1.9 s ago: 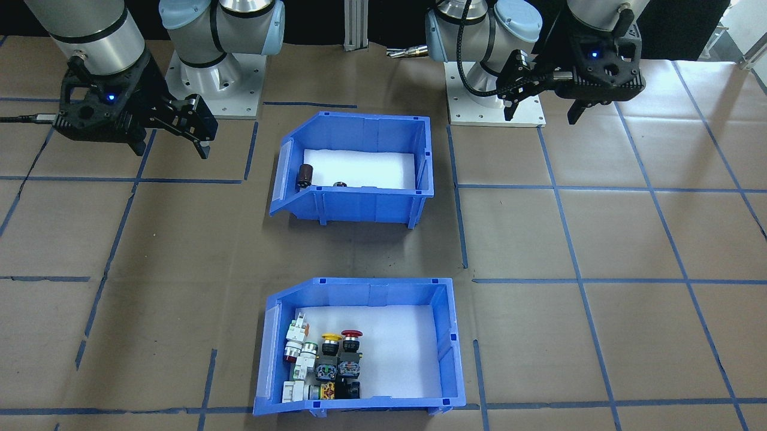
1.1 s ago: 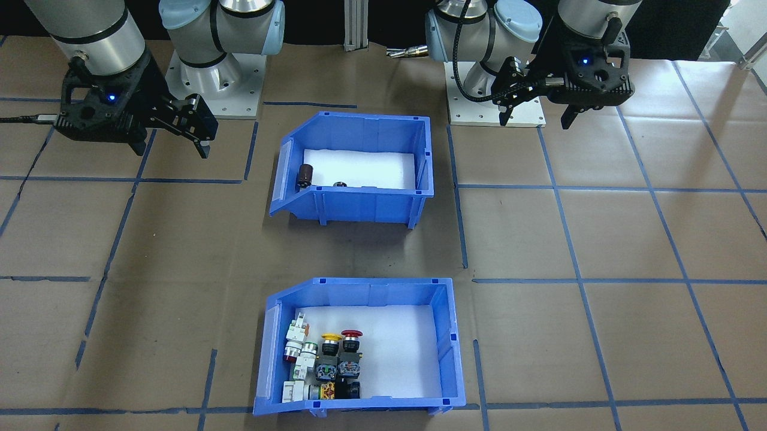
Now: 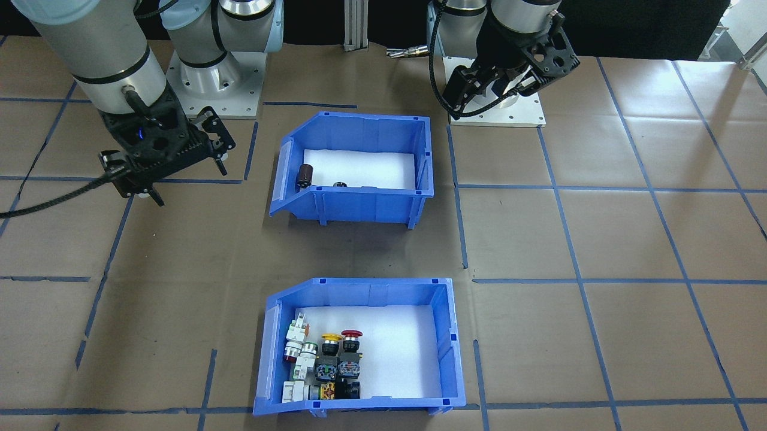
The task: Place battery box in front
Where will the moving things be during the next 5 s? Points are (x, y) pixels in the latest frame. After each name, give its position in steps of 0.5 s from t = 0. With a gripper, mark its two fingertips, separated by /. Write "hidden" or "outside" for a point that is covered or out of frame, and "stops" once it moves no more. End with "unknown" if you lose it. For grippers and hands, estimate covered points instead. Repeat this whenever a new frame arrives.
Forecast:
blue bin with batteries: (355, 169) (355, 169) (355, 169) (355, 169) (355, 169) (355, 169) (355, 169) (355, 169) (355, 169) (358, 170) (396, 177)
blue bin with push buttons: (361, 345) (361, 345) (361, 345) (361, 345) (361, 345) (361, 345) (317, 345) (273, 346) (199, 327) (105, 288) (111, 258)
left gripper: (161, 204)/(224, 172) (241, 237)/(280, 209) (320, 270)/(335, 245) (365, 293)/(368, 268) (375, 303)/(377, 278) (385, 314)/(386, 287) (339, 306)/(340, 286) (292, 297)/(293, 284) (206, 274)/(208, 265) (92, 234)/(96, 227) (107, 206)/(110, 199)
right gripper: (454, 117)/(506, 105) (440, 108)/(475, 96) (425, 99)/(444, 86) (411, 100)/(421, 86) (397, 111)/(404, 96) (384, 122)/(387, 106) (379, 128)/(382, 113) (375, 134)/(377, 120) (371, 135)/(372, 124) (371, 132)/(373, 126) (407, 137)/(408, 131)

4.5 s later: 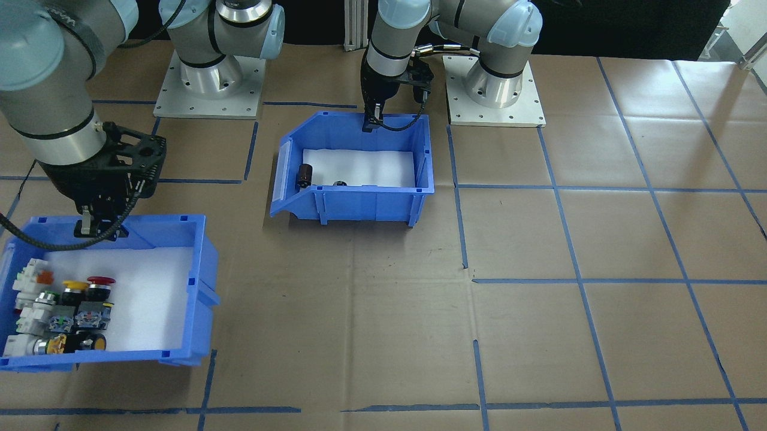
blue bin with batteries: (355, 169) (392, 176) (429, 183) (450, 214) (454, 268) (367, 340) (337, 357) (336, 352) (336, 346) stops
blue bin with push buttons: (104, 291) (110, 261) (116, 231) (118, 219) (115, 226) (119, 226) (122, 221) (126, 216) (129, 211) (156, 200) (195, 186)
left gripper: (91, 237)/(95, 230) (106, 208)/(109, 202) (121, 180)/(123, 173) (125, 169)/(128, 163) (120, 177)/(122, 171) (122, 177)/(125, 171) (126, 173)/(129, 167) (131, 169)/(133, 163) (135, 164)/(137, 158) (163, 154)/(165, 149) (202, 142)/(204, 136)
right gripper: (368, 132)/(369, 126) (403, 137)/(405, 131) (439, 142)/(440, 136) (462, 170)/(463, 163) (473, 220)/(474, 213) (390, 300)/(391, 291) (372, 325)/(375, 312) (389, 325)/(393, 308) (405, 326)/(412, 303) (434, 292)/(458, 276) (470, 240)/(519, 235)

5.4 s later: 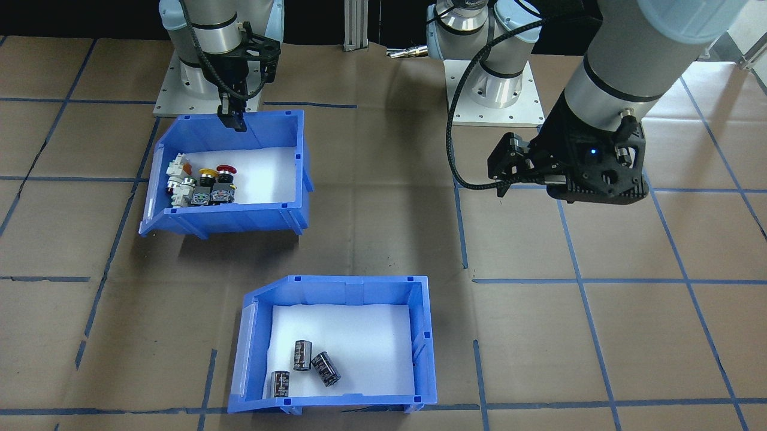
blue bin with push buttons: (229, 174) (250, 173) (271, 173) (292, 181) (311, 188) stops
left gripper: (236, 131)/(237, 126) (259, 131)/(260, 126) (282, 131)/(283, 126) (305, 140)/(306, 134) (326, 147)/(326, 142) (330, 150)/(330, 144) (322, 147)/(322, 135) (296, 145)/(307, 129) (234, 146)/(275, 126) (183, 152)/(246, 134) (152, 165)/(221, 160)
right gripper: (500, 196)/(570, 201) (495, 167)/(561, 171) (490, 140)/(552, 143) stops

